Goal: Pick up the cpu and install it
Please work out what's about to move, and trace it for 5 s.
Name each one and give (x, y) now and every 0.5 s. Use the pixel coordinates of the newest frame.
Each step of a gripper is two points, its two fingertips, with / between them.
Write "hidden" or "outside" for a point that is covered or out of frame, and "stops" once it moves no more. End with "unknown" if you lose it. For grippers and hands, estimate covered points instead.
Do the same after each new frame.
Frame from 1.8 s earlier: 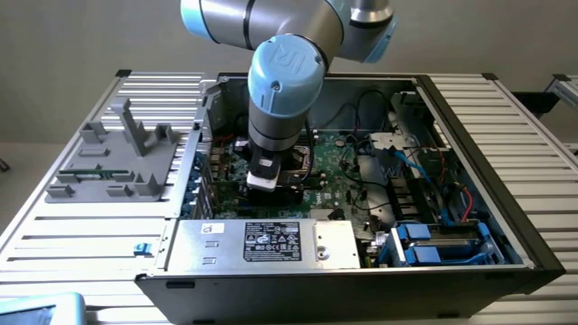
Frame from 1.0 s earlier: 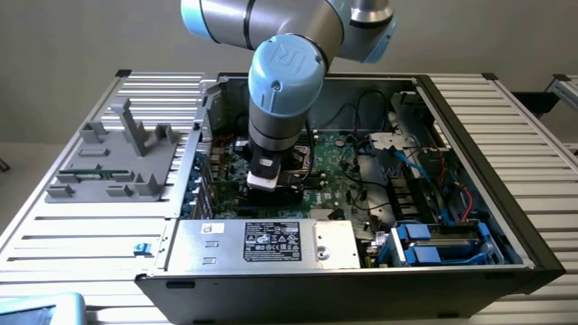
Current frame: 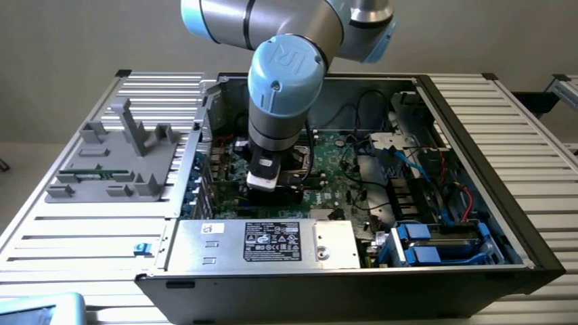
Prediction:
gripper: (266, 169)/(266, 169) (266, 169)/(266, 170) (265, 170)/(266, 170) (265, 170)/(266, 170) (265, 170)/(266, 170) (264, 168)/(265, 168) (263, 163)/(264, 163) (263, 155)/(264, 155) (264, 147)/(265, 147) stops

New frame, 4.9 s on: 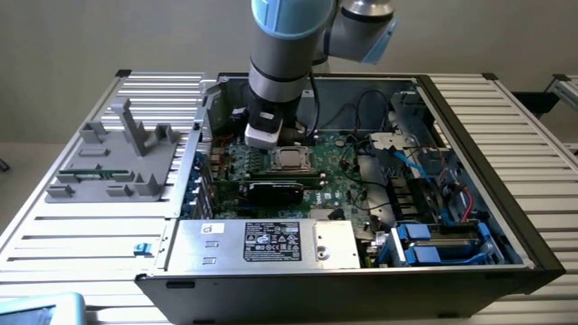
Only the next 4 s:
gripper: (264, 149)/(265, 150) (265, 151)/(266, 151) (266, 152)/(266, 153) (268, 151)/(269, 151) (272, 150)/(273, 151) (274, 151)/(275, 151) (279, 149)/(280, 150) (285, 146)/(286, 147) (290, 143)/(291, 143)

